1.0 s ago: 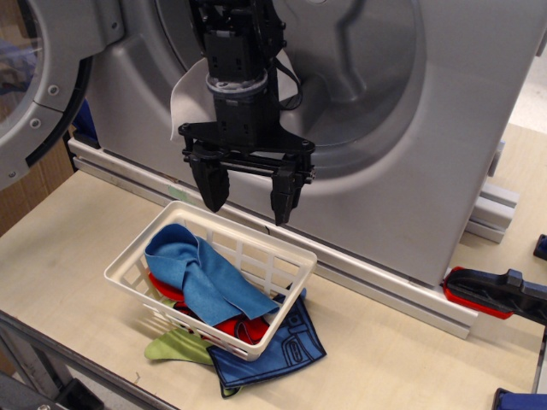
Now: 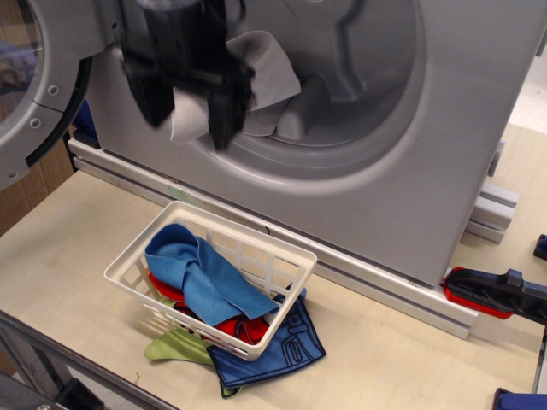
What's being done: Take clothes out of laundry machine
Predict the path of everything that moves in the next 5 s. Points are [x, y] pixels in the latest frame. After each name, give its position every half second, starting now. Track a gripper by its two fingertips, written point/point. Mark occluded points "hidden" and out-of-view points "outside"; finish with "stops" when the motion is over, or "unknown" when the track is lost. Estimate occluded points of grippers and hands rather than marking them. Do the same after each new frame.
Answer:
light gray cloth: [237, 90] [237, 90] [237, 90] [234, 90] [236, 98] [219, 118] [222, 173] [238, 227] [245, 273] [231, 281] [224, 275]
black robot gripper: [156, 126]/[220, 149] [169, 83]/[226, 110] [176, 64]/[227, 95] [193, 81]/[236, 108] [218, 108]/[227, 115] [197, 123]/[207, 129] [194, 179]/[205, 185] [211, 240]/[221, 244] [220, 288]/[230, 291] [198, 290]/[218, 296] [159, 255]/[227, 266]

